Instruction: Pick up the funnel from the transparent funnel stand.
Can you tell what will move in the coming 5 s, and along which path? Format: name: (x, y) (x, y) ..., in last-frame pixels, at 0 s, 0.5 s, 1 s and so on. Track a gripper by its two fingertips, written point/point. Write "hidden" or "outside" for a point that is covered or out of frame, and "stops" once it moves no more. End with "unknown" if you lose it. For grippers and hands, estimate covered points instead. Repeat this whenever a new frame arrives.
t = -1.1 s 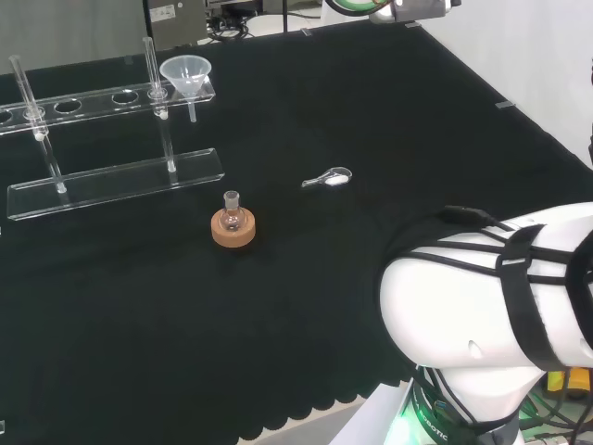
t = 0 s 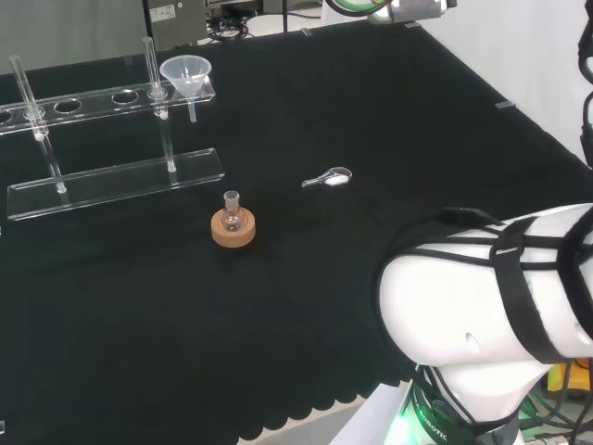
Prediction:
robot gripper: outside (323, 9)/(322, 0) (300, 37)/(297, 0) (280, 39)/(277, 0) (260, 41)/(256, 0) (222, 59)/(218, 13) (199, 70)/(195, 22) (190, 75)/(185, 27) (180, 80)/(175, 32) (176, 86)/(172, 37) (175, 92)/(171, 43)

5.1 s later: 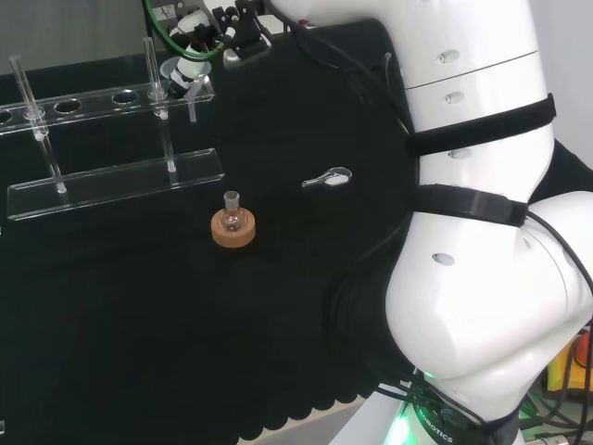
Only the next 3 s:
translucent plastic funnel: (187, 79) (187, 79) (187, 80) (186, 73) (185, 61) (183, 49) (186, 37)
robot gripper: (174, 93)/(170, 44) (177, 99)/(172, 57) (181, 100)/(176, 67) (183, 92)/(178, 64) (183, 81)/(177, 53) (183, 69)/(177, 42) (186, 57)/(181, 30)

